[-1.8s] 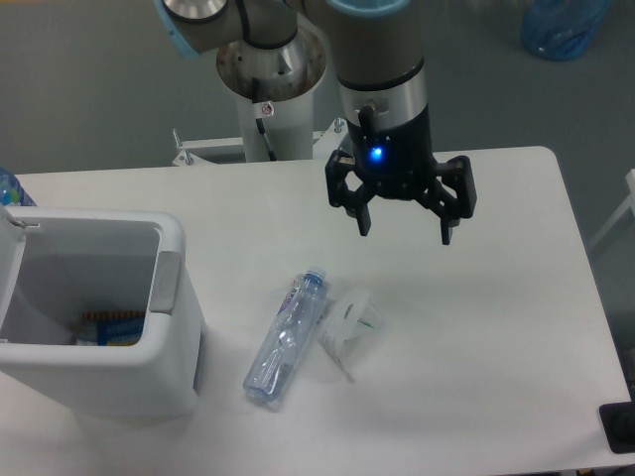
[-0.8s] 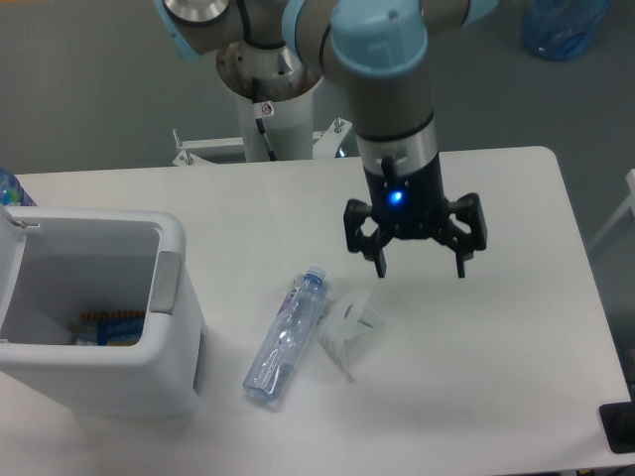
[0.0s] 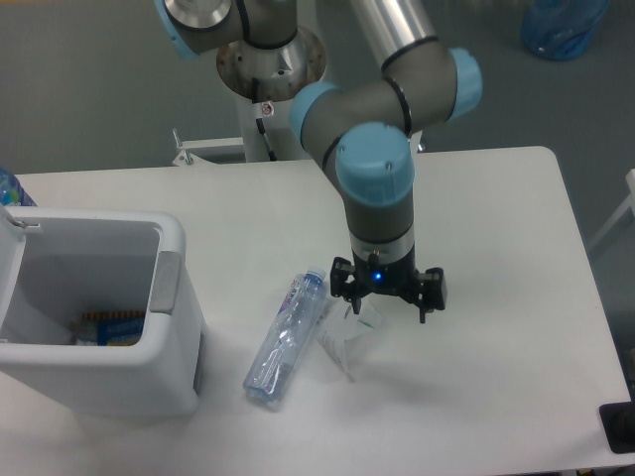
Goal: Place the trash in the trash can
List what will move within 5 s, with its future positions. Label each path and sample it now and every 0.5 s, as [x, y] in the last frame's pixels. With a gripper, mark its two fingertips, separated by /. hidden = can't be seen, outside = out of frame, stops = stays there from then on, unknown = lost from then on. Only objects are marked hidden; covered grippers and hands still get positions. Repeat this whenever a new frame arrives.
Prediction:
crumpled white plastic wrapper: [349, 330] [350, 332] [351, 334] [352, 342] [352, 373] [337, 391] [225, 342] [112, 302] [91, 307] [110, 320] [111, 319]
gripper: [424, 318]/[363, 311] [398, 311]/[344, 298] [388, 311]/[345, 299] [370, 309]/[368, 308] [372, 324]/[370, 323] [344, 343]/[342, 343] [240, 272]/[237, 272] [112, 235]/[108, 234] [91, 239]/[76, 234] [130, 239]/[45, 209] [280, 248]/[201, 239]

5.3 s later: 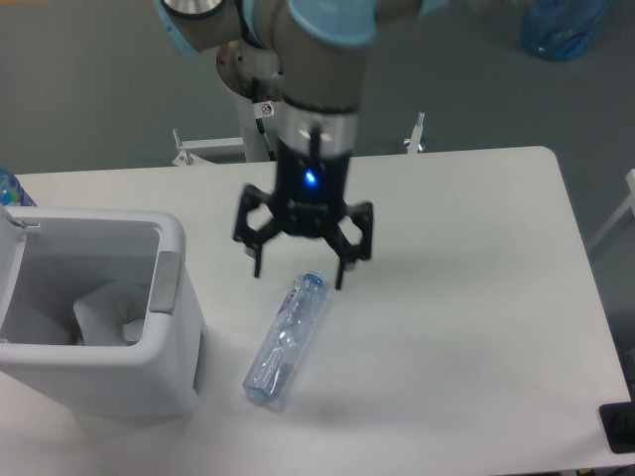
gripper: [338, 284]/[265, 273] [389, 307]/[322, 304] [352, 341]/[292, 332] [324, 365]/[268, 353] [309, 372]/[256, 359] [308, 377]/[255, 364] [306, 378]/[255, 365] [301, 378]/[260, 367] [301, 376]/[264, 368] [296, 376]/[269, 370] [324, 392]/[292, 386]

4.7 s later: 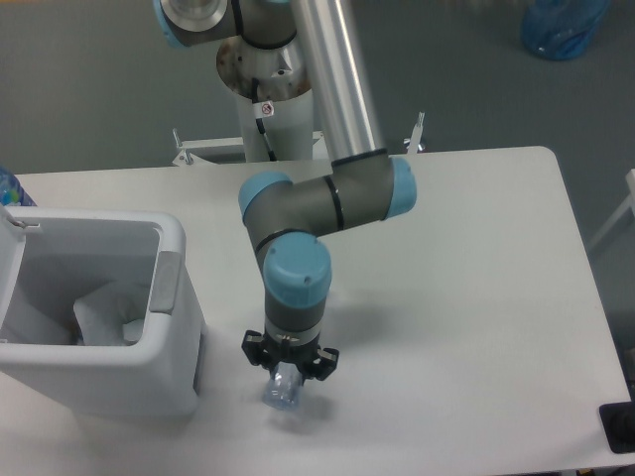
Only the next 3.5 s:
clear plastic bottle: [298, 342] [267, 324] [236, 306] [205, 289] [87, 274] [51, 293] [75, 328] [99, 343]
gripper: [302, 381]/[274, 374] [347, 415]/[308, 408] [354, 395]/[306, 381] [223, 325]/[172, 305] [70, 309]/[23, 282] [18, 334]/outside [47, 339]/outside [159, 336]/[77, 295]

